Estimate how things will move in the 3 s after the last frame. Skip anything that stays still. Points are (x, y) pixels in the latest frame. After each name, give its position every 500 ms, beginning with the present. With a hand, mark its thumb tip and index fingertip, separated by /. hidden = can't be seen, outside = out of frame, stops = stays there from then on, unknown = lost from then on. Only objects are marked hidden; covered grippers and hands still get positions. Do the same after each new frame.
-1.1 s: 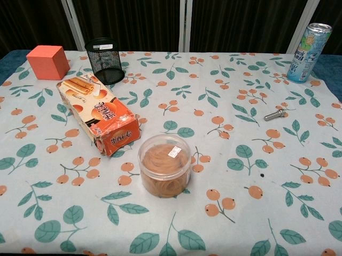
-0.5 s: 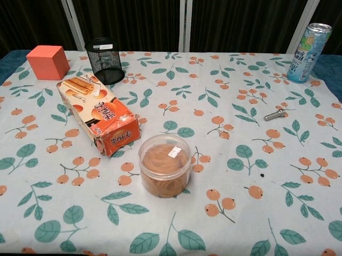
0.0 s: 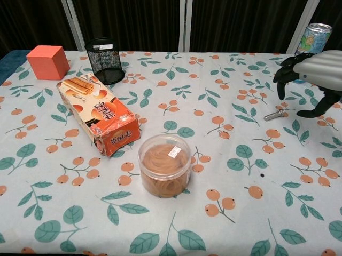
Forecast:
silver metal bolt: (275, 115) (275, 115) (272, 113) (268, 111) (266, 114) (268, 115) (269, 115)
five-fingered robot hand: (298, 113)/(282, 99) (277, 121)/(266, 112) (270, 117)/(265, 113) (270, 111)/(264, 106) (268, 111)/(261, 106) (276, 103)/(262, 92) outside

